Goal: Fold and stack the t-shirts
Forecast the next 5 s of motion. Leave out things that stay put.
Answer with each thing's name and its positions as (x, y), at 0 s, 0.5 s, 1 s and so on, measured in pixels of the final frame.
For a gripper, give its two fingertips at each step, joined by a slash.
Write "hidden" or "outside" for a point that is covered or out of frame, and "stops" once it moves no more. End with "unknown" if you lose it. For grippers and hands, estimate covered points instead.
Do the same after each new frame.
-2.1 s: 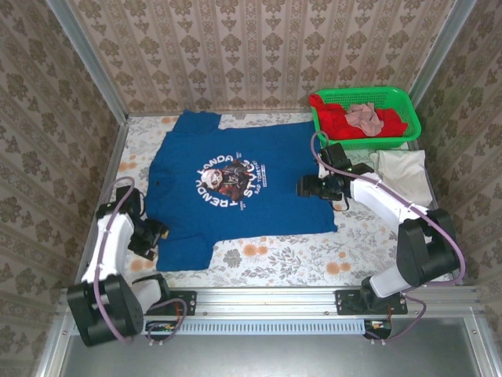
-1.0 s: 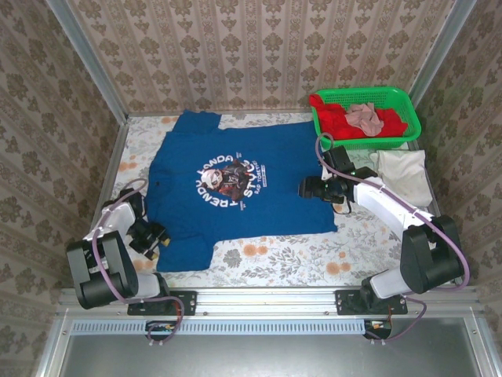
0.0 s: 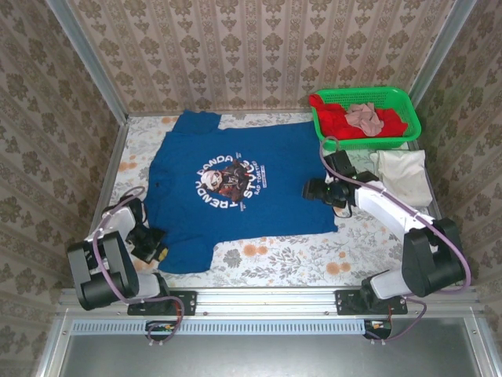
blue panda t-shirt: (235, 187) (235, 187) (235, 188) (235, 190) (235, 180) (235, 170) (235, 167) (235, 165) stops
robot's left gripper: (164, 257)/(164, 257) (164, 256)/(164, 256) (164, 256)/(164, 256) (160, 255)/(160, 255) (154, 228)/(154, 228) (151, 199)/(151, 199) (153, 184)/(153, 184) (155, 174)/(155, 174) (156, 171)/(156, 171) (153, 171)/(153, 171) (148, 172)/(156, 163)
robot's right gripper: (308, 193)/(328, 198) (331, 213)/(344, 219) (329, 226)/(339, 232) (338, 227)/(338, 227) (341, 206)/(341, 206) (340, 191)/(340, 191) (336, 181)/(336, 181) (334, 175)/(334, 175) (333, 172)/(333, 172) (330, 165)/(330, 165) (322, 158)/(336, 163)

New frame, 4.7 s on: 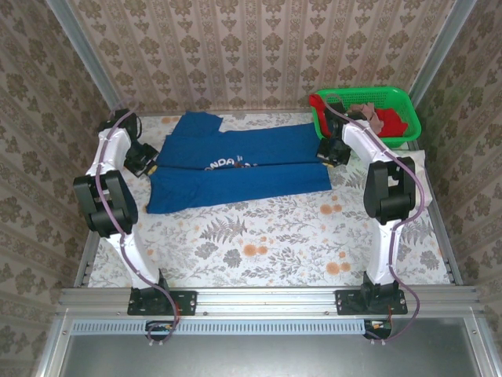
blue panda t-shirt: (232, 163) (232, 163) (232, 163) (239, 177) (247, 194) (249, 198) (249, 198) (249, 198) (249, 198) (249, 199) (256, 209)
robot's left gripper: (152, 171)/(152, 171) (147, 173)/(162, 156) (167, 198)/(177, 184) (164, 205)/(173, 193) (165, 235)/(175, 222) (165, 172)/(180, 163) (182, 149)/(198, 151) (185, 158)/(195, 160) (191, 161)/(191, 161) (191, 168)/(191, 168) (191, 178)/(191, 178)
robot's right gripper: (329, 164)/(329, 164) (320, 156)/(339, 161) (300, 171)/(310, 172) (317, 187)/(322, 188) (333, 219)/(340, 221) (325, 187)/(335, 190) (320, 182)/(331, 185) (321, 186)/(332, 190) (324, 178)/(334, 181) (307, 199)/(317, 201) (323, 228)/(333, 230)

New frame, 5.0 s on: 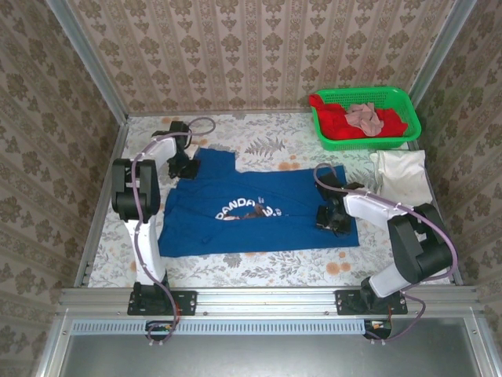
blue panda t-shirt: (256, 209) (256, 210) (256, 210) (256, 210) (256, 210) (257, 212) (257, 215) stops
robot's right gripper: (323, 227)/(333, 230) (330, 185)/(342, 191) (335, 162)/(344, 166) (341, 164)/(349, 168) (339, 162)/(346, 167) (315, 184)/(324, 187) (320, 213)/(329, 216) (331, 201)/(344, 207) (339, 173)/(347, 178) (341, 175)/(349, 180) (343, 180)/(346, 182)

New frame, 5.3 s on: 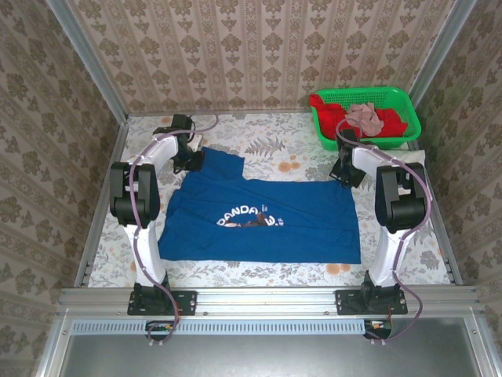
blue panda t-shirt: (256, 216) (257, 215) (256, 220) (255, 230) (254, 235) (254, 236) (254, 236) (255, 236) (255, 236) (256, 234) (257, 223)
robot's left gripper: (197, 169)/(197, 169) (194, 157)/(194, 157) (190, 173)/(190, 173) (186, 203)/(186, 203) (188, 210)/(188, 210) (190, 216)/(190, 216) (187, 234)/(187, 234) (182, 234)/(182, 234) (175, 216)/(192, 228) (179, 217)/(198, 209) (187, 230)/(190, 228)
robot's right gripper: (345, 182)/(345, 182) (349, 174)/(349, 174) (358, 192)/(358, 192) (364, 221)/(364, 221) (366, 233)/(366, 233) (365, 238)/(365, 238) (361, 243)/(361, 243) (358, 247)/(358, 247) (347, 221)/(364, 232) (302, 207)/(321, 209) (296, 217)/(314, 217)

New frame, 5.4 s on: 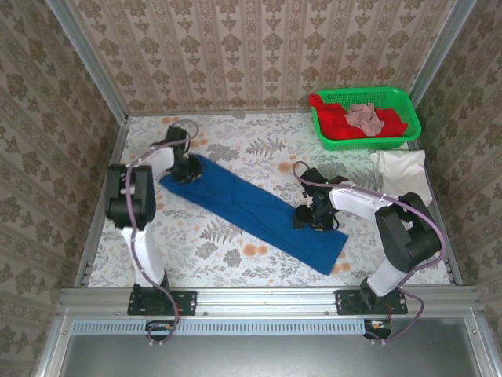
blue panda t-shirt: (258, 214) (256, 202) (255, 194) (255, 194) (268, 191) (288, 187) stops
robot's left gripper: (195, 178)/(198, 176) (211, 144)/(219, 140) (185, 134)/(209, 128) (181, 177)/(208, 173) (185, 179)/(212, 175) (202, 178)/(228, 176) (218, 171)/(243, 176) (219, 170)/(239, 188) (210, 182)/(226, 203) (211, 193)/(223, 219) (209, 194)/(221, 220)
robot's right gripper: (298, 227)/(316, 228) (294, 225)/(311, 226) (263, 172)/(279, 173) (227, 144)/(239, 151) (242, 144)/(254, 152) (284, 139)/(296, 148) (285, 138)/(303, 142) (290, 206)/(301, 191) (302, 260)/(302, 240) (302, 266)/(300, 249) (297, 253)/(297, 253)

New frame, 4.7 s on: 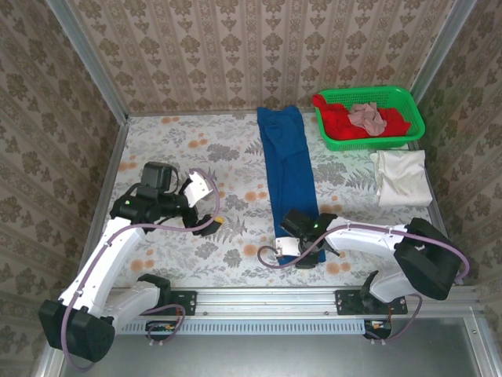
blue panda t-shirt: (292, 186) (291, 186) (290, 185) (289, 179) (289, 173) (289, 171) (289, 171) (289, 171) (289, 171) (292, 180) (296, 193)
robot's left gripper: (211, 194)/(223, 220) (208, 194)/(219, 220) (210, 194)/(219, 220) (209, 195)/(219, 222) (210, 195)/(220, 222) (211, 194)/(221, 220) (212, 191)/(223, 216) (212, 191)/(223, 217) (211, 189)/(223, 215) (213, 176)/(235, 186) (247, 171)/(262, 164)
robot's right gripper: (301, 262)/(300, 250) (303, 265)/(303, 265) (297, 239)/(297, 239) (289, 193)/(289, 193) (292, 177)/(292, 177) (291, 177)/(293, 170) (292, 182)/(297, 161) (291, 222)/(292, 203) (290, 221)/(290, 208) (295, 220)/(295, 220) (299, 233)/(299, 233)

